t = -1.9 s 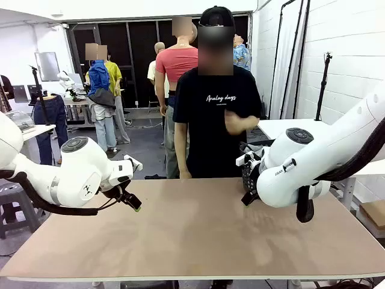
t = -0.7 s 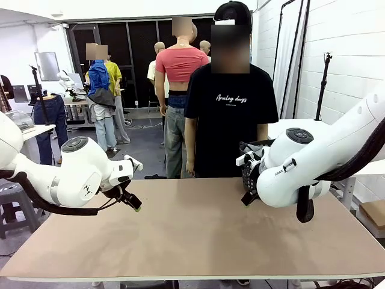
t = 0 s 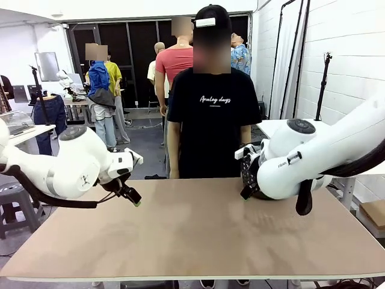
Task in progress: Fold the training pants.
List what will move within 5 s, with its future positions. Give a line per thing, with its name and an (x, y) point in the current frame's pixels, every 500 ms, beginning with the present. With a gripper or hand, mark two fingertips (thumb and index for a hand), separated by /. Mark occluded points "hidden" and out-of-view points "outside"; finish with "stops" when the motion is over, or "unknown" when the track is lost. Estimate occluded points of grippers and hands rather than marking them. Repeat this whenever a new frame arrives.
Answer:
gray training pants: (268, 168) (268, 168) (268, 168) (268, 168) (268, 168) (268, 168) (268, 169) (267, 167) (262, 152) (240, 112) (217, 71)
hand on the left: (179, 184)/(175, 191) (176, 186)/(172, 193) (179, 185)/(176, 192) (187, 182)/(184, 190) (225, 141)/(229, 147) (265, 150)/(270, 155) (275, 164)/(279, 170) (275, 156)/(277, 162) (266, 137)/(264, 143) outside outside
hand on the right: (243, 175)/(245, 183) (238, 175)/(240, 183) (239, 174)/(241, 182) (246, 172)/(249, 180) (251, 172)/(254, 180) (251, 172)/(253, 180) (249, 172)/(251, 180) (249, 172)/(251, 180) (248, 172)/(251, 180) outside outside
robot's left gripper: (138, 206)/(122, 196) (134, 184)/(116, 174) (133, 173)/(115, 163) (134, 168)/(114, 157) stops
robot's right gripper: (261, 189)/(244, 200) (263, 169)/(246, 180) (267, 155)/(249, 166) (268, 149)/(250, 161) stops

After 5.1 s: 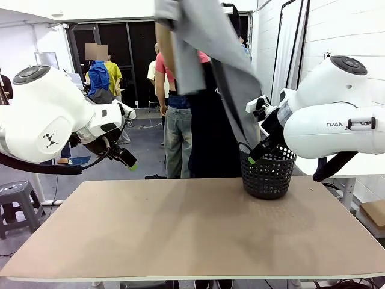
gray training pants: (213, 63) (193, 102) (180, 135) (197, 141) (196, 147) (200, 147) (199, 148) (198, 152) (200, 155) (201, 159) (199, 160)
hand on the left: outside outside (160, 87)/(156, 83) (183, 113)/(182, 111) (185, 117)/(189, 121) (194, 118)/(199, 122) (199, 108)/(208, 111) (190, 117)/(194, 124) (183, 119)/(186, 127) (175, 121)/(178, 131) (168, 121)/(170, 131)
hand on the right: outside outside (212, 124)/(212, 130) (198, 99)/(197, 98) (198, 100)/(194, 99) (201, 96)/(198, 97) (204, 92)/(197, 99) (219, 103)/(213, 114) (222, 111)/(217, 121) (226, 119)/(221, 127) (225, 121)/(221, 130)

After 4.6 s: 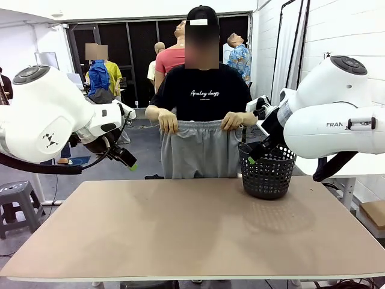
gray training pants: (201, 160) (199, 160) (197, 160) (194, 157) (189, 149) (184, 141) (185, 138) (188, 138) (193, 138) (197, 138) (202, 137)
hand on the left: (174, 121)/(176, 131) (166, 121)/(168, 131) (159, 121)/(161, 132) (152, 114)/(154, 123) (145, 97)/(150, 101) (139, 79)/(146, 79) (143, 74)/(150, 73) (153, 79)/(159, 78) (164, 82)/(170, 81) (179, 81)/(184, 81) (193, 80)/(198, 82)
hand on the right: (226, 120)/(222, 128) (225, 122)/(221, 131) (224, 123)/(220, 133) (223, 116)/(218, 127) (219, 97)/(213, 108) (216, 79)/(209, 89) (215, 73)/(208, 82) (216, 76)/(210, 84) (216, 78)/(209, 85) (213, 78)/(205, 87) (210, 78)/(201, 88)

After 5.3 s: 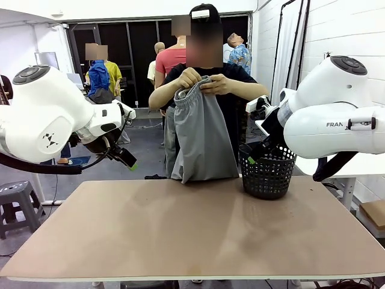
gray training pants: (203, 137) (206, 135) (196, 136) (194, 132) (194, 131) (195, 133) (194, 136) (189, 139) (184, 137) stops
hand on the left: (196, 79)/(201, 80) (188, 99)/(193, 105) (194, 82)/(199, 88) (194, 73)/(197, 81) (194, 72)/(197, 79) (200, 74)/(203, 82) (193, 82)/(196, 90) (177, 90)/(180, 99) (177, 88)/(180, 97) (189, 87)/(183, 99) (202, 85)/(189, 100)
hand on the right: (210, 77)/(200, 87) (210, 71)/(202, 79) (203, 73)/(198, 80) (222, 132)/(220, 143) (221, 159)/(218, 169) (216, 110)/(209, 116) (208, 86)/(200, 91) (207, 97)/(200, 105) (220, 109)/(219, 116) (236, 143)/(238, 150) (245, 163)/(247, 171)

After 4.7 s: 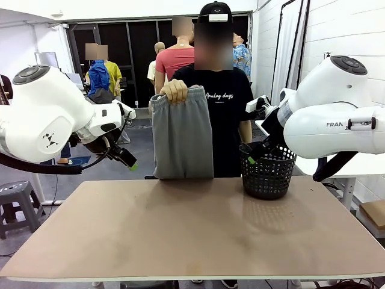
gray training pants: (182, 140) (186, 139) (190, 138) (194, 137) (194, 141) (194, 145) (194, 146) (195, 146) stops
hand on the left: (197, 87)/(185, 101) (205, 84)/(191, 99) (213, 81)/(197, 98) (221, 78)/(202, 97) (219, 85)/(201, 104) (217, 92)/(200, 112) (214, 96)/(201, 115) (210, 98)/(203, 114) (206, 101)/(205, 114) stops
hand on the right: (244, 162)/(247, 170) (245, 164)/(248, 172) (247, 166)/(249, 175) (248, 169)/(251, 177) (246, 167)/(249, 176) (244, 166)/(247, 175) (244, 166)/(246, 174) (244, 166)/(247, 174) (245, 166)/(247, 174) (245, 166)/(247, 174) outside
robot's left gripper: (134, 168)/(115, 157) (134, 168)/(115, 157) (134, 168)/(115, 157) (134, 168)/(115, 157) (132, 168)/(115, 156) (121, 169)/(113, 151) (120, 171)/(117, 152) (119, 173)/(118, 154) (123, 178)/(127, 159) (137, 174)/(142, 156) (153, 169)/(156, 152)
robot's right gripper: (269, 149)/(251, 161) (269, 149)/(251, 161) (269, 149)/(251, 161) (269, 149)/(251, 161) (268, 146)/(252, 159) (269, 141)/(261, 160) (268, 143)/(266, 163) (266, 145)/(264, 165) (258, 152)/(259, 171) (247, 150)/(248, 168) (236, 148)/(237, 166)

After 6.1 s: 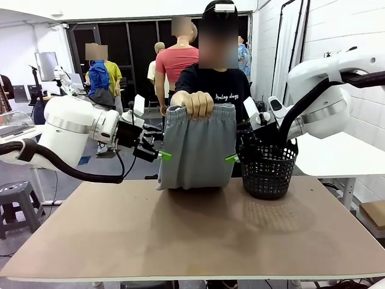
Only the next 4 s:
hand on the left: (210, 104)/(209, 116) (209, 104)/(208, 117) (209, 105)/(208, 118) (210, 107)/(209, 119) (210, 107)/(209, 120) (211, 108)/(210, 121) (211, 108)/(209, 120) (211, 108)/(202, 114) (184, 124)/(178, 130)
robot's left gripper: (171, 158)/(173, 141) (175, 149)/(175, 135) (180, 149)/(180, 137) (184, 149)/(185, 138) (191, 146)/(191, 139) (191, 140)/(190, 139) stops
robot's right gripper: (221, 141)/(225, 160) (216, 133)/(221, 151) (210, 134)/(215, 149) (208, 134)/(214, 148) (209, 135)/(213, 142) (210, 140)/(211, 140) stops

